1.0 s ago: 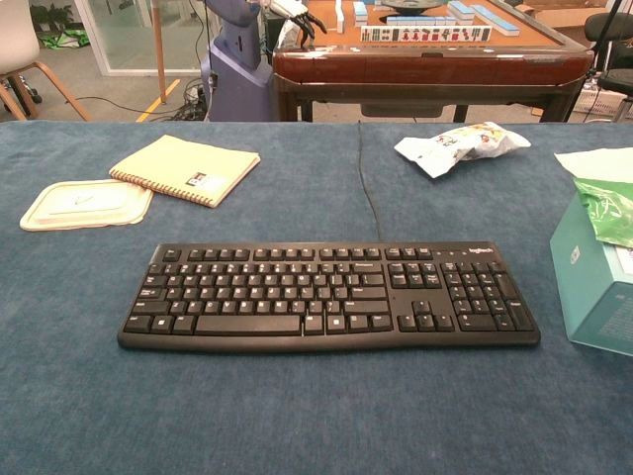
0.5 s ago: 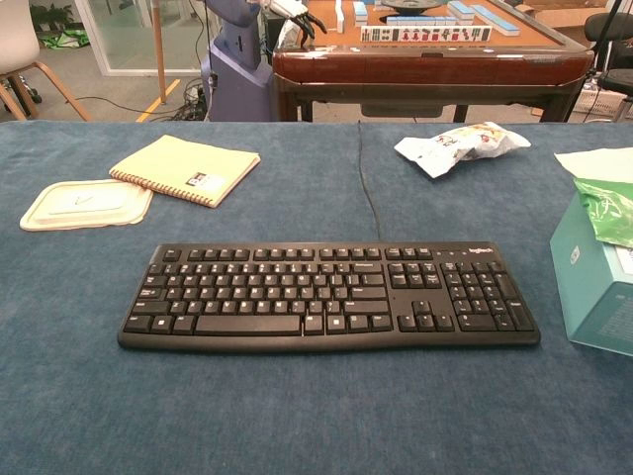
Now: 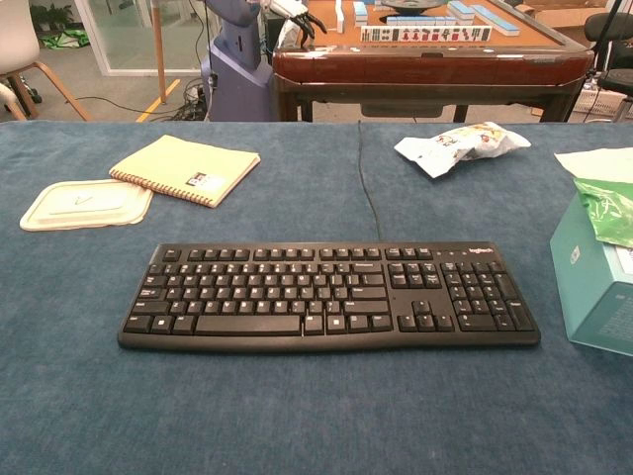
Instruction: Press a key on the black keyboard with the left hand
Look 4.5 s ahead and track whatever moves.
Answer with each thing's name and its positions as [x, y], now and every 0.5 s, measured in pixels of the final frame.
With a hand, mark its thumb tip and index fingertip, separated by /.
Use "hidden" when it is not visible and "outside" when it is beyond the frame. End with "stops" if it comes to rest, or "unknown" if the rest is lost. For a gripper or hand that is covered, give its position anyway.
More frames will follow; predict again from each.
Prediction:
left robot hand: [0, 158]/[15, 100] [75, 203]/[151, 173] [149, 234]/[216, 213] [184, 258]/[241, 242] [190, 266]/[244, 249] [186, 273]/[242, 254] [183, 257]/[238, 237] [127, 168]/[174, 135] [0, 84]/[25, 29] outside

